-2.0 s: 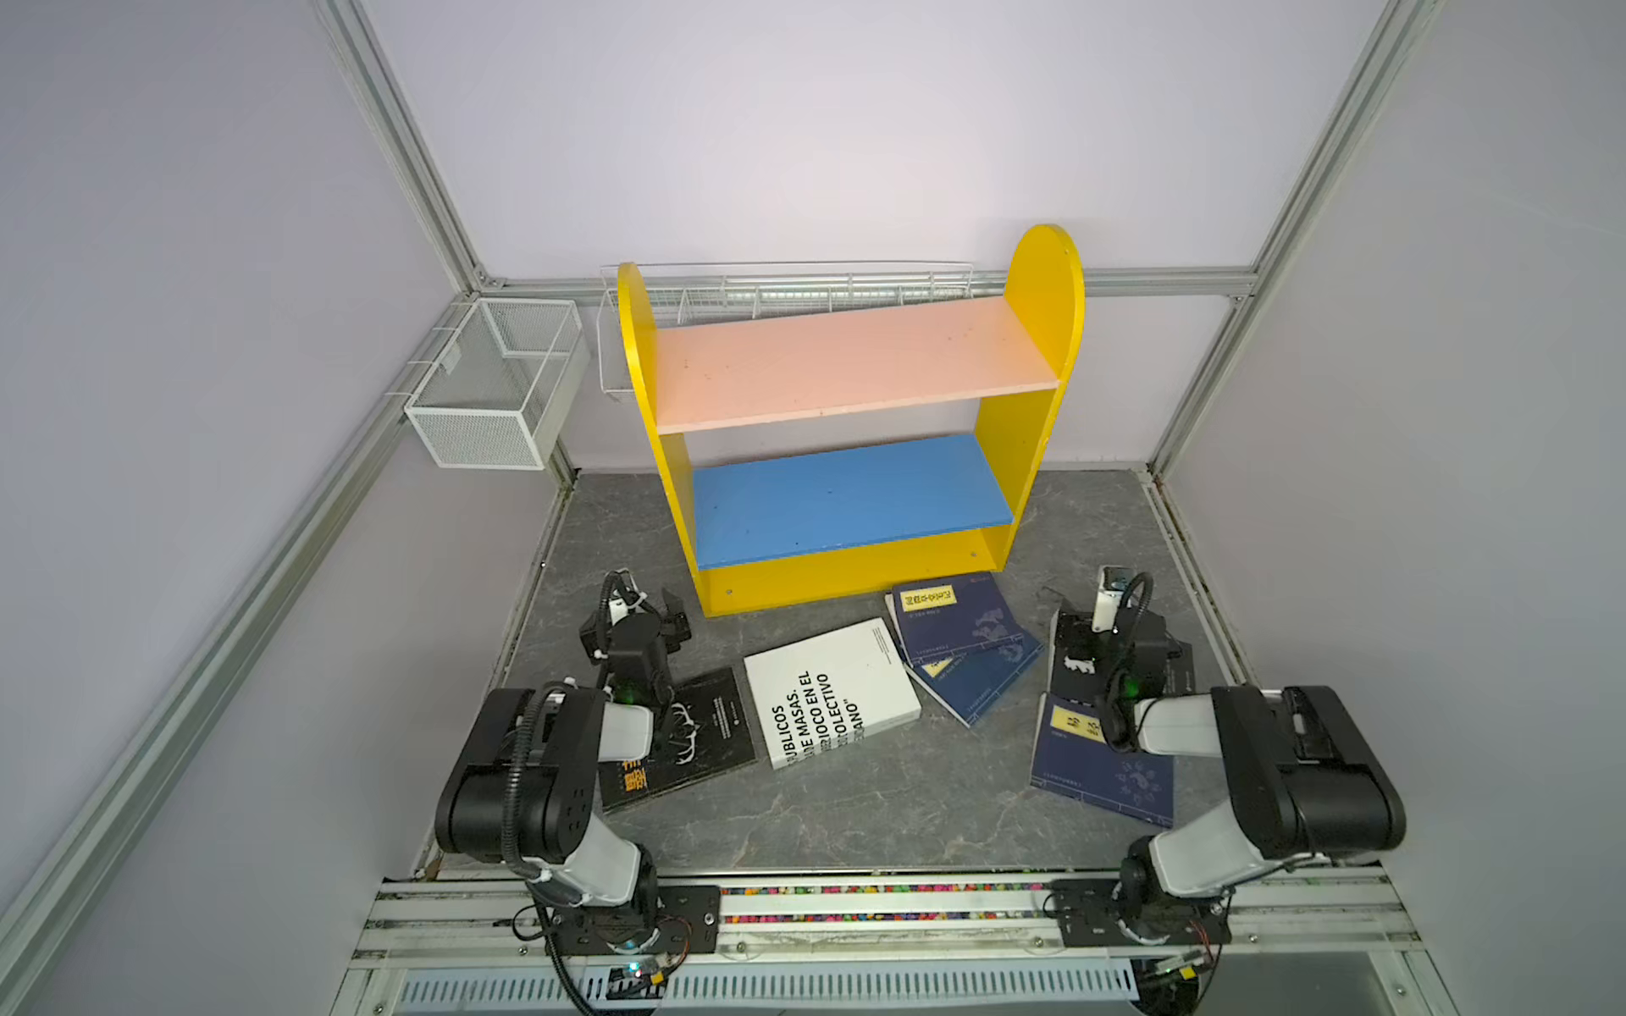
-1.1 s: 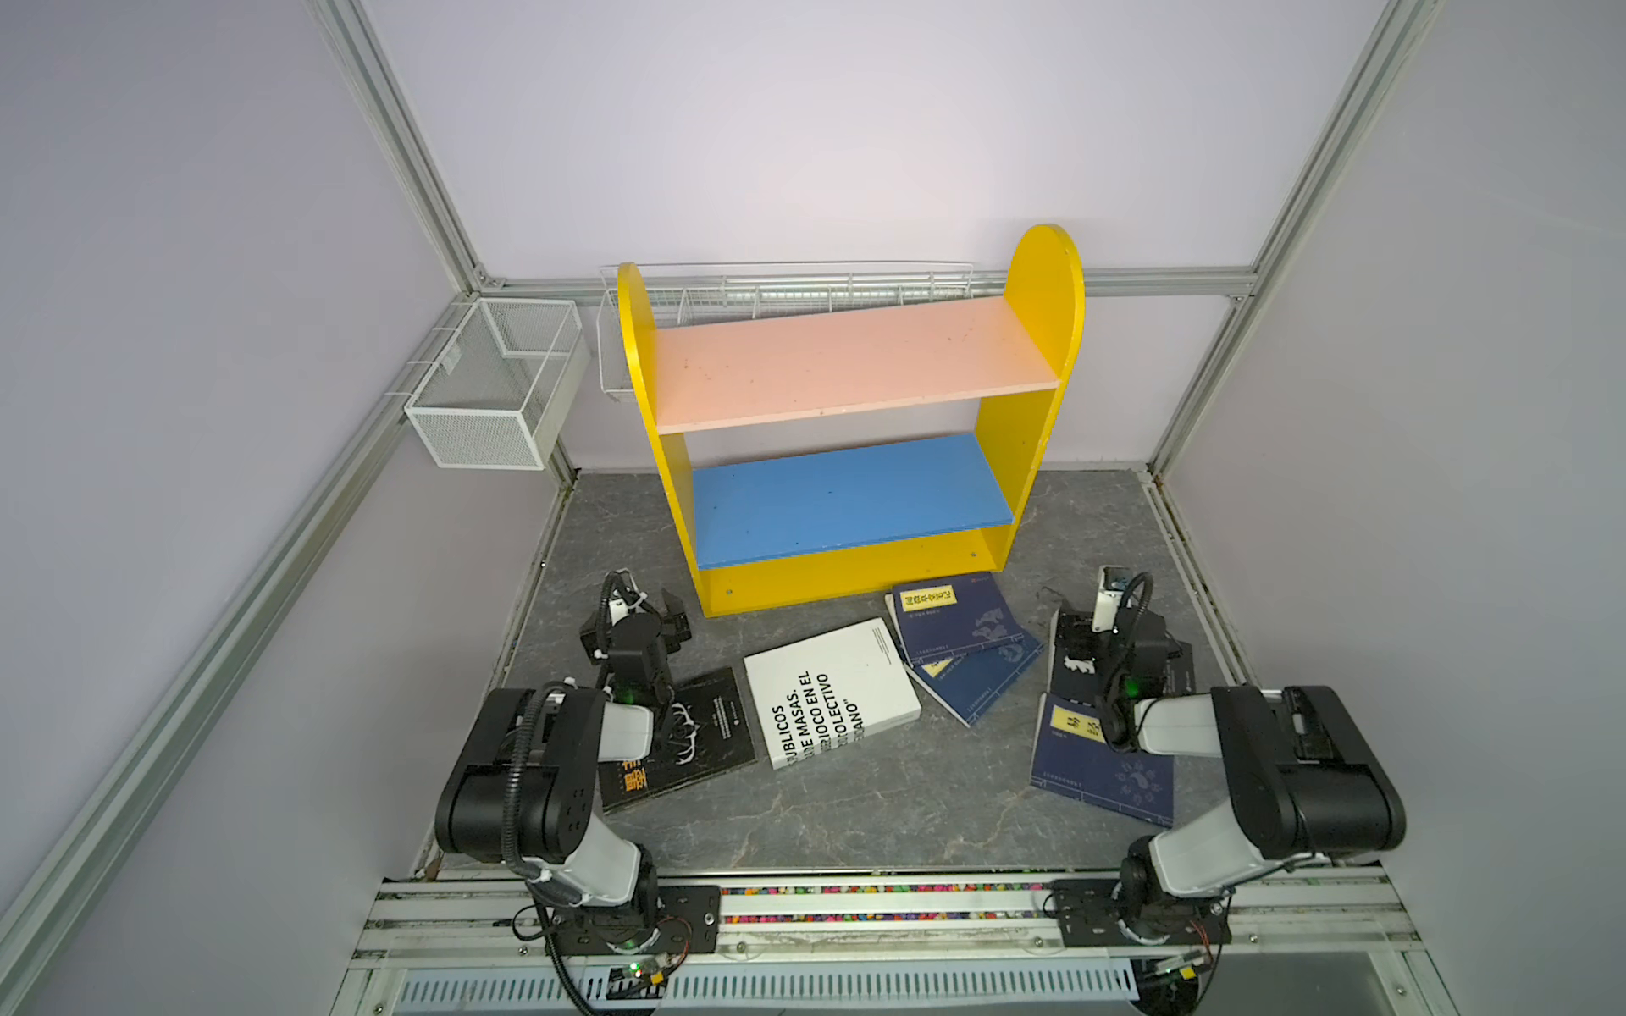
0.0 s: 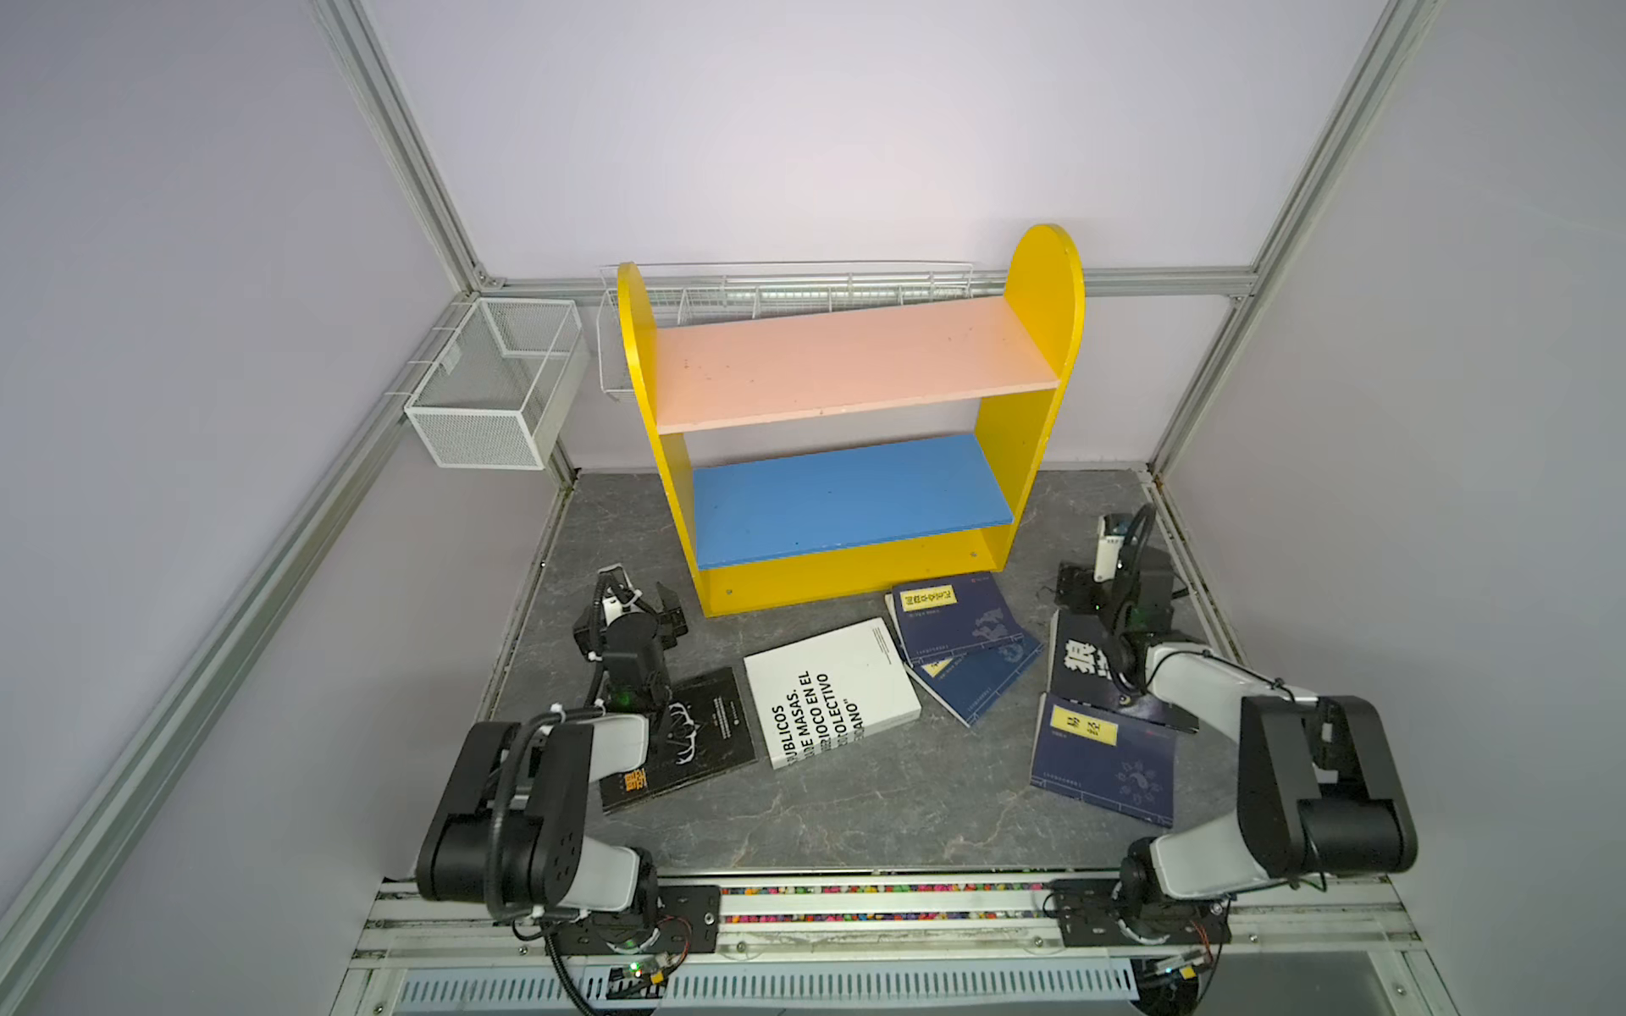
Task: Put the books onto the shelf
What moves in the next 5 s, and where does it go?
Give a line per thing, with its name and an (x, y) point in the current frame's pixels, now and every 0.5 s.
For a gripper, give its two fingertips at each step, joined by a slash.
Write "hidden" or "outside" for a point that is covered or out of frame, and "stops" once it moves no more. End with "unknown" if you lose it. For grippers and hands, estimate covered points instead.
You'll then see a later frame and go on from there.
white book with black lettering: (831, 691) (831, 691) (831, 691) (831, 691) (831, 691) (831, 690) (831, 686) (831, 681) (835, 670) (870, 620) (894, 609)
robot's left gripper: (593, 607)/(659, 587) (638, 589)/(695, 562) (796, 676)/(838, 649) (820, 667)/(854, 638) (752, 719)/(802, 696) (759, 740)/(806, 719) (778, 723)/(805, 711) (782, 711)/(791, 706) (788, 696)/(791, 694) (805, 639)/(809, 638) (832, 621)/(835, 620)
robot's right gripper: (1062, 565)/(1118, 567) (995, 600)/(1044, 600) (912, 697)/(957, 699) (899, 676)/(946, 681) (881, 691)/(934, 687) (870, 702)/(924, 697) (861, 699)/(910, 696) (860, 685)/(906, 685) (864, 673)/(905, 678) (928, 606)/(952, 612) (968, 610)/(987, 622)

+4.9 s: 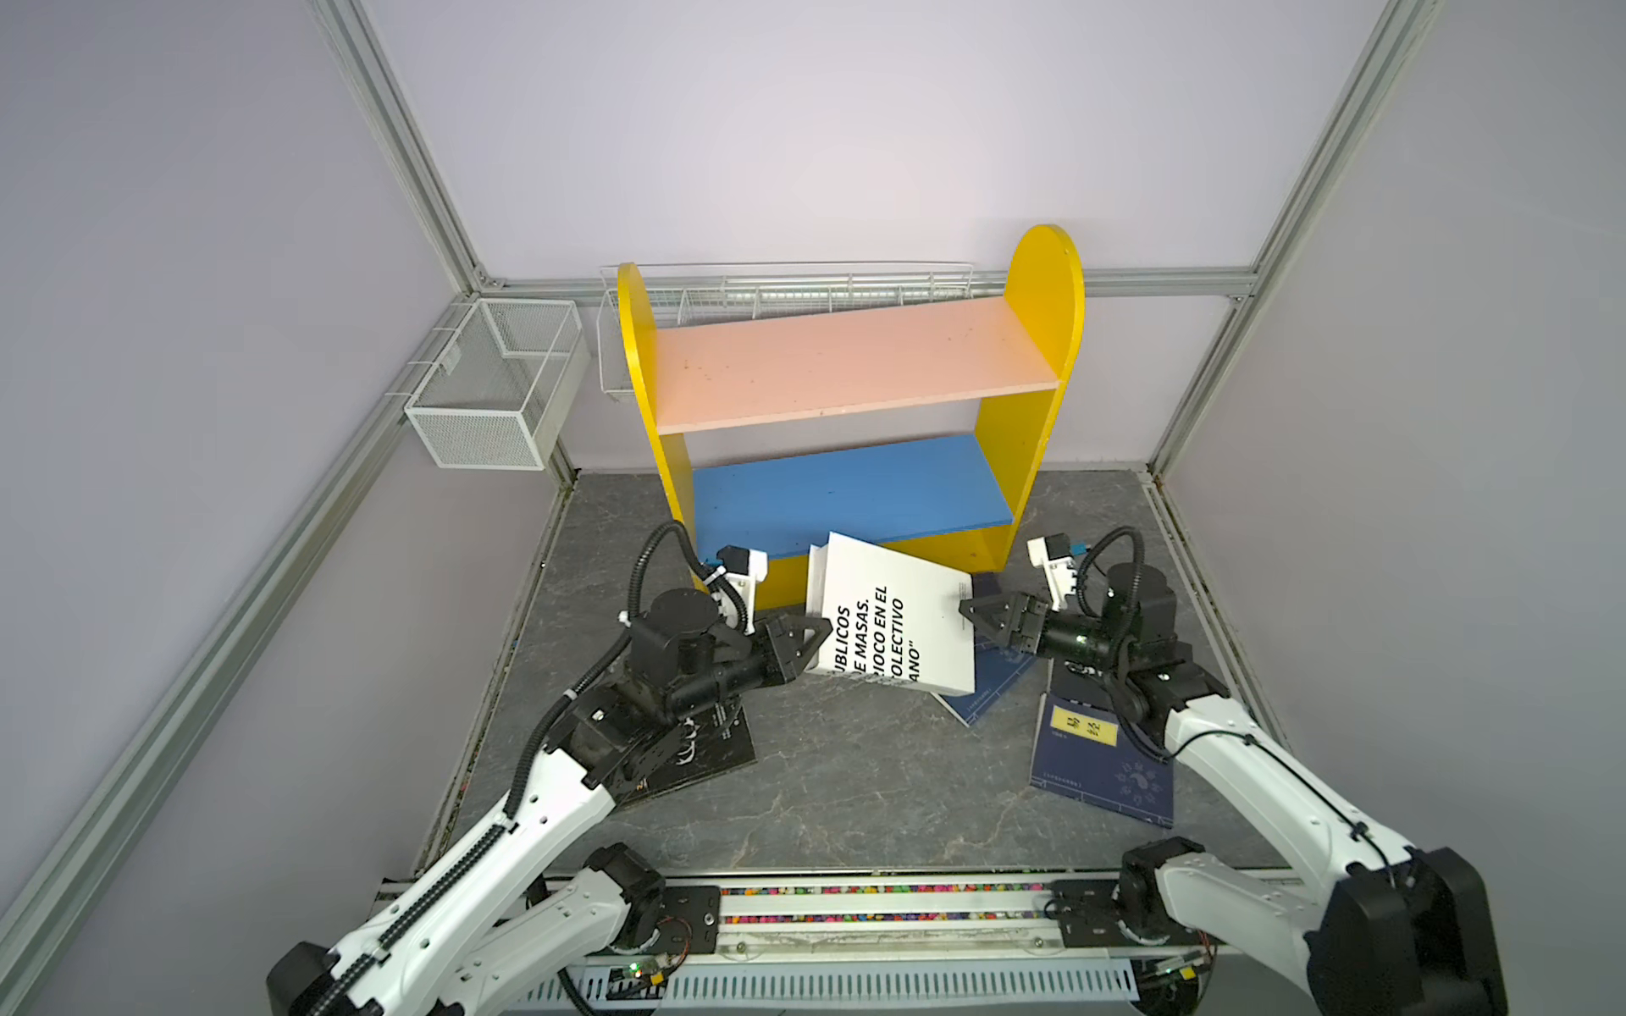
white book with black lettering: (892, 612) (902, 602) (902, 574) (907, 570) (912, 556) (890, 548) (849, 540) (808, 531) (800, 528) (790, 511) (783, 500)
robot's left gripper: (826, 626)/(829, 625) (844, 603)/(847, 602) (846, 576)/(849, 574) (844, 565)/(846, 564) (831, 554)/(833, 552) (807, 573)/(830, 564) (749, 623)/(792, 602) (771, 605)/(801, 578) (776, 584)/(798, 556) (777, 554)/(785, 538) (777, 540)/(784, 524)
robot's right gripper: (960, 605)/(980, 613) (968, 633)/(981, 652) (959, 621)/(957, 640) (943, 612)/(934, 623) (957, 589)/(941, 597) (951, 576)/(941, 586) (898, 536)/(893, 548) (848, 539)/(844, 554) (837, 537)/(833, 554) (824, 521)/(824, 542) (848, 496)/(865, 520)

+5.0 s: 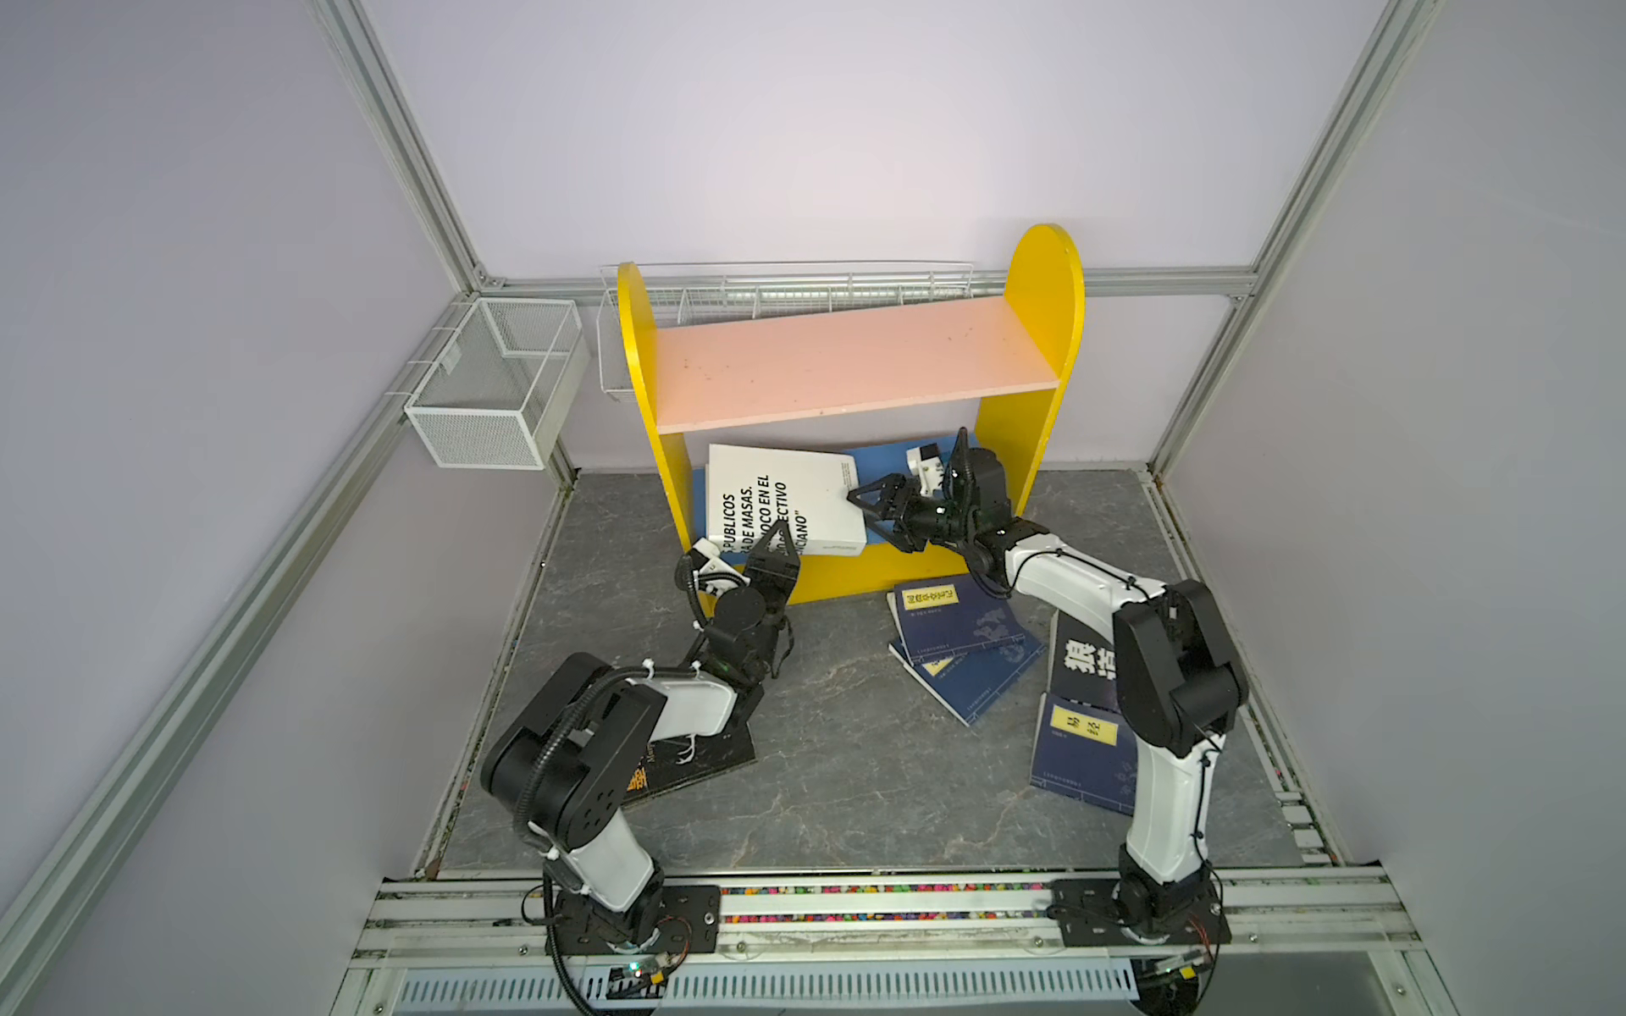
robot's left gripper: (777, 540)/(784, 524) (770, 539)/(777, 512) (772, 560)/(787, 513) (734, 578)/(773, 530) (662, 583)/(721, 552) (664, 592)/(725, 573) (655, 580)/(709, 560) (633, 592)/(697, 564) (592, 723)/(650, 671) (570, 778)/(617, 713) (599, 784)/(640, 719)
robot's right gripper: (848, 496)/(865, 520) (830, 500)/(850, 517) (826, 504)/(847, 518) (818, 500)/(839, 513) (812, 499)/(834, 510) (810, 495)/(832, 507) (808, 489)/(830, 501) (812, 494)/(844, 507) (859, 548)/(900, 554) (860, 647)/(909, 647) (807, 688)/(850, 685)

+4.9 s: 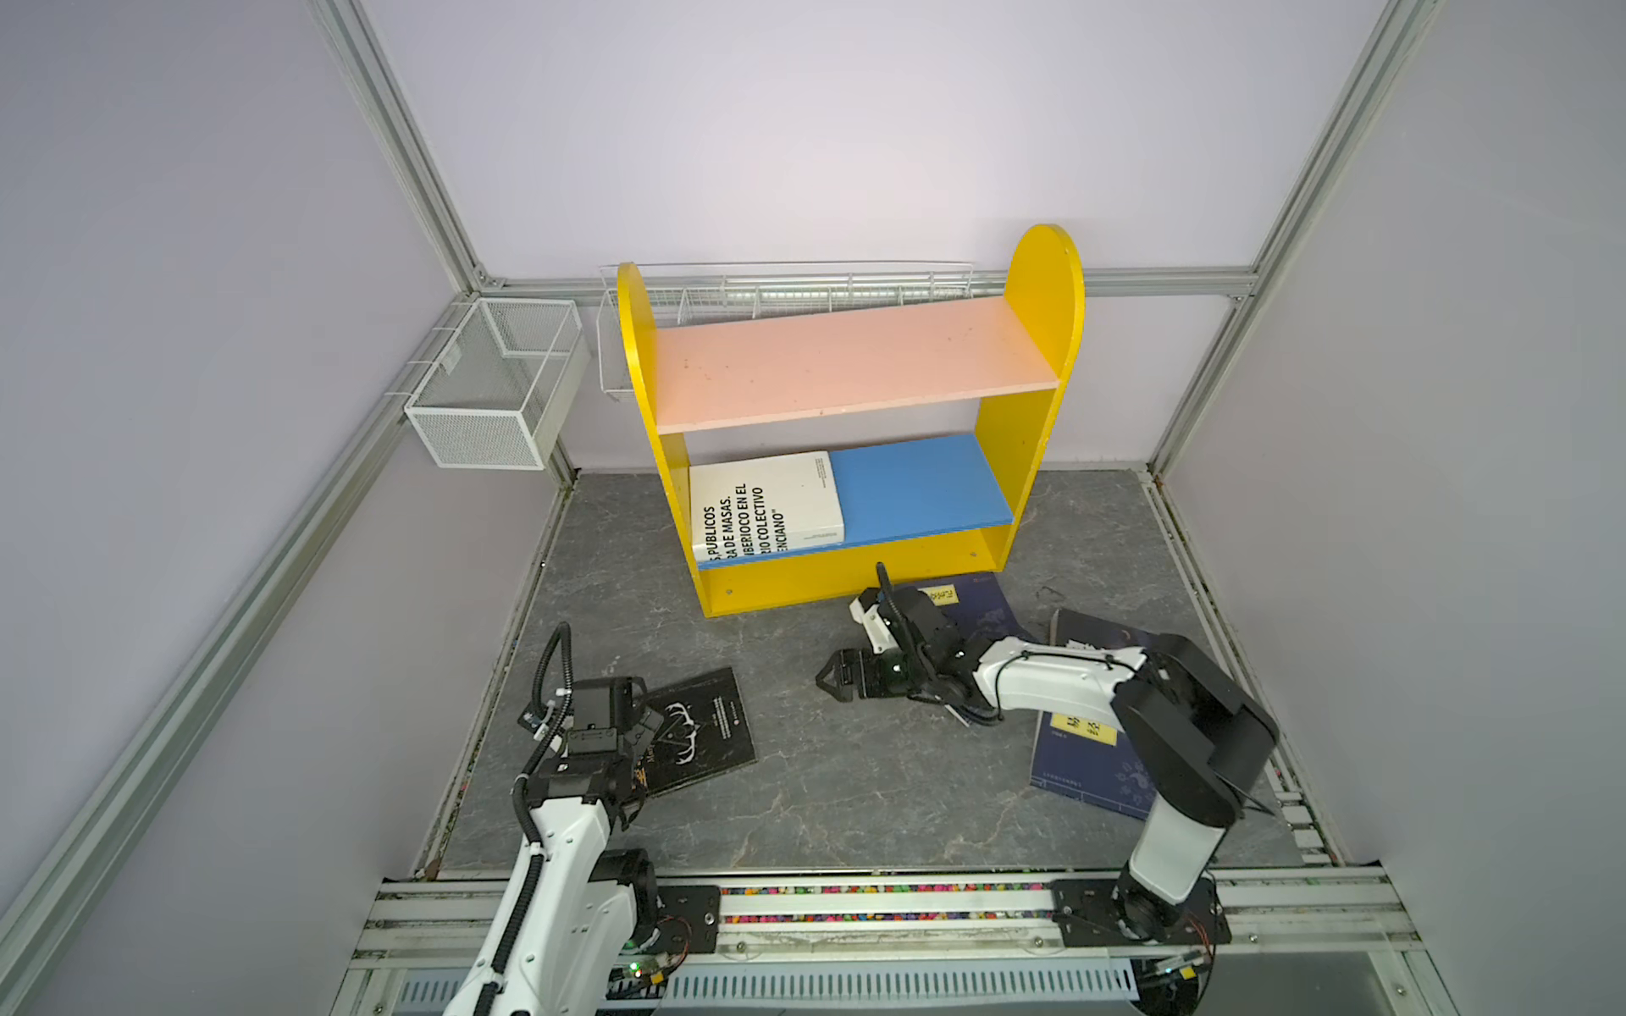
black book with antler design: (673, 737) (716, 705) (753, 685) (779, 672) stops
robot's left gripper: (593, 782)/(635, 717) (650, 739)/(685, 683) (715, 716)/(752, 672) (715, 696)/(754, 655) (684, 684)/(730, 641) (673, 740)/(720, 692) (686, 747)/(730, 698) (693, 736)/(734, 687) stops
robot's right gripper: (817, 681)/(860, 678) (774, 691)/(814, 688) (826, 685)/(854, 684) (842, 676)/(846, 676) (834, 677)/(837, 678) (821, 648)/(851, 652) (808, 640)/(842, 641) (795, 639)/(815, 638) (790, 640)/(810, 639) (797, 653)/(807, 653) (805, 648)/(808, 649)

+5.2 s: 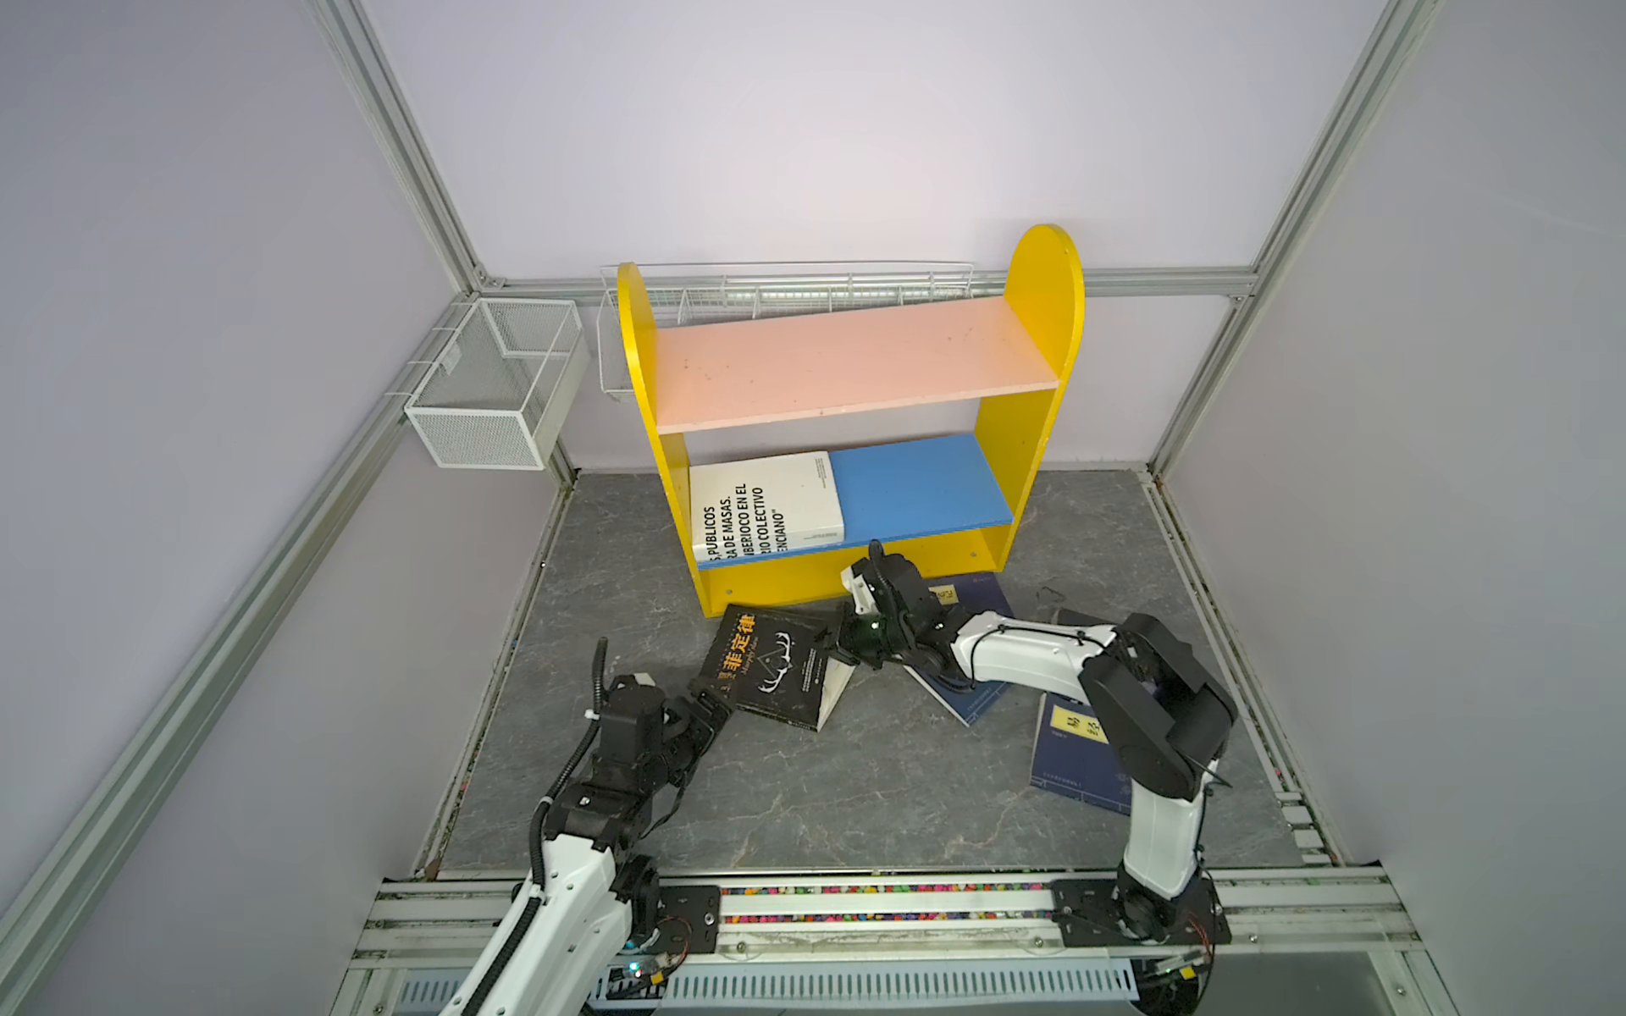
black book with antler design: (770, 665) (770, 660) (770, 654) (766, 663) (753, 627) (776, 540) (836, 437) (833, 447) (816, 455) (813, 455) (820, 478)
robot's left gripper: (705, 737)/(735, 686) (736, 716)/(756, 666) (742, 680)/(750, 653) (739, 671)/(742, 664) (711, 640)/(715, 634) (728, 519)/(733, 514) (785, 455)/(791, 452) (786, 470)/(791, 468) (779, 488)/(785, 486) (776, 491)/(780, 487) (760, 507)/(784, 489)
robot's right gripper: (807, 641)/(809, 642) (804, 632)/(806, 634) (812, 630)/(815, 633) (821, 627)/(846, 649) (881, 591)/(918, 612) (892, 564)/(905, 574) (867, 555)/(860, 553) (873, 508)/(867, 510) stops

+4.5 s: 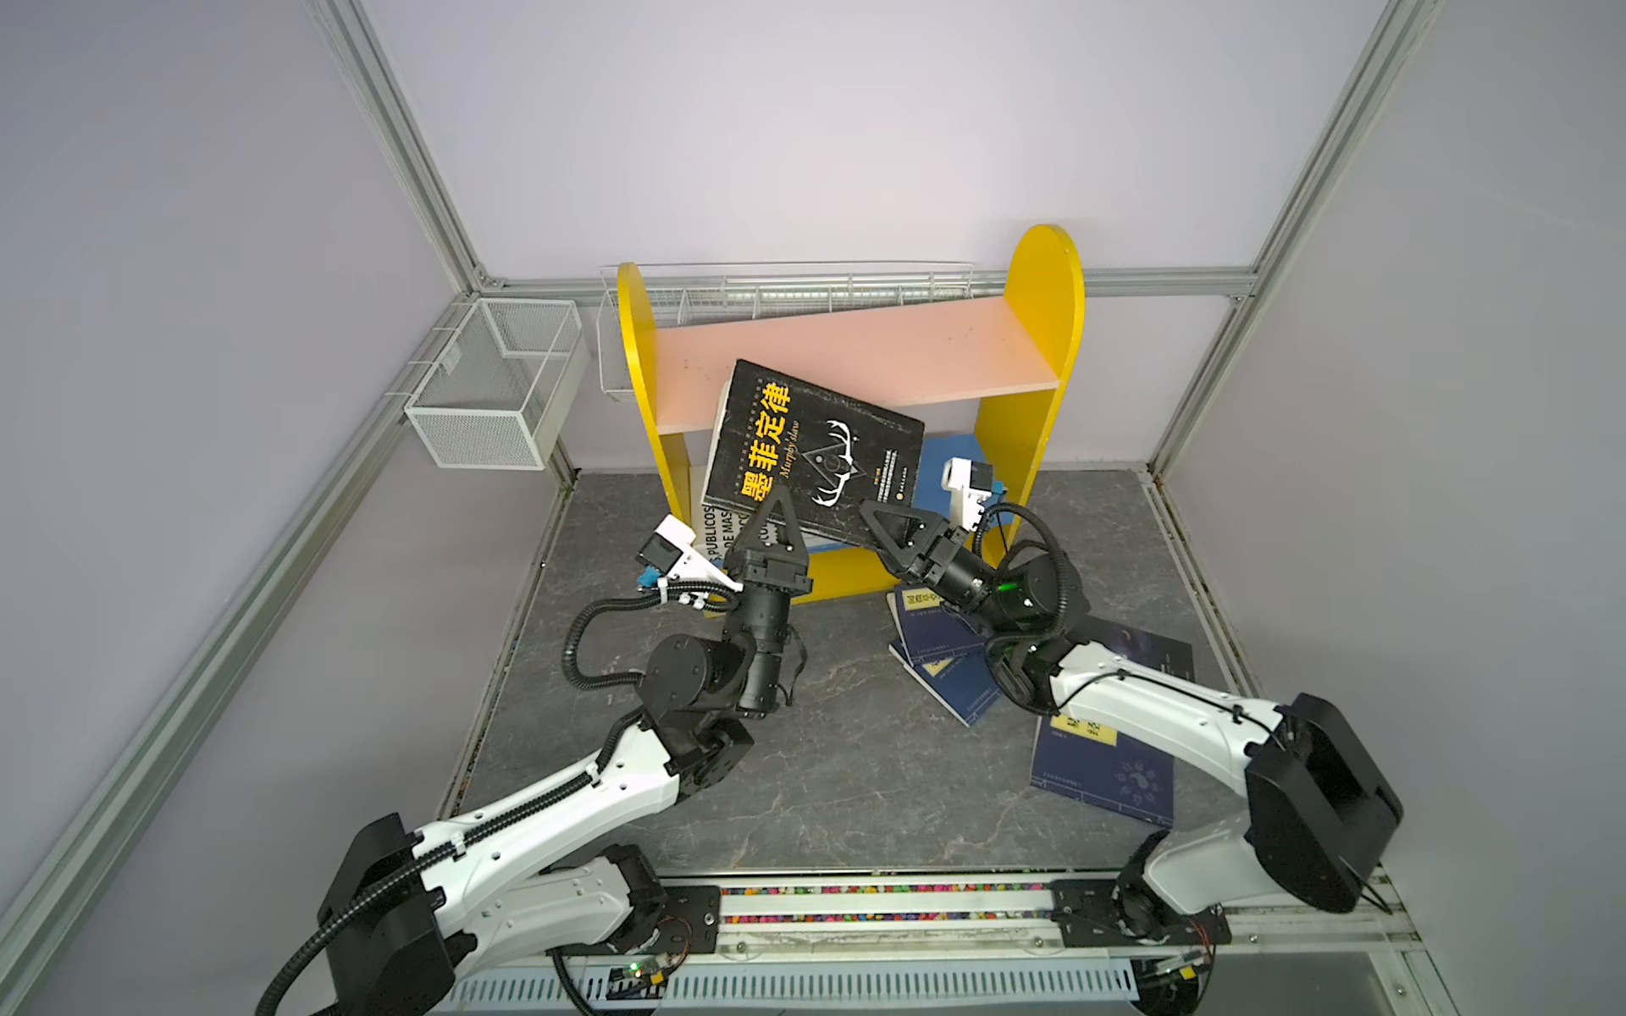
black book with antler design: (813, 455) (820, 478) (828, 502) (827, 516) (795, 490) (770, 472) (757, 468) (755, 472) (756, 474) stops
robot's left gripper: (776, 491)/(780, 487) (760, 507)/(784, 489) (629, 602)/(679, 559) (646, 585)/(712, 555) (669, 560)/(731, 545) (653, 545)/(712, 528) (654, 541)/(712, 524) (653, 543)/(711, 524) (661, 537)/(715, 515) (663, 551)/(720, 526) (657, 553)/(713, 524)
robot's right gripper: (861, 504)/(856, 509) (871, 505)/(869, 508) (898, 563)/(900, 566) (866, 531)/(869, 534) (832, 492)/(835, 494) (807, 488)/(810, 491) (790, 485)/(794, 487) (789, 484)/(792, 486) (790, 486)/(793, 488) (790, 487)/(795, 491) (785, 494)/(804, 499)

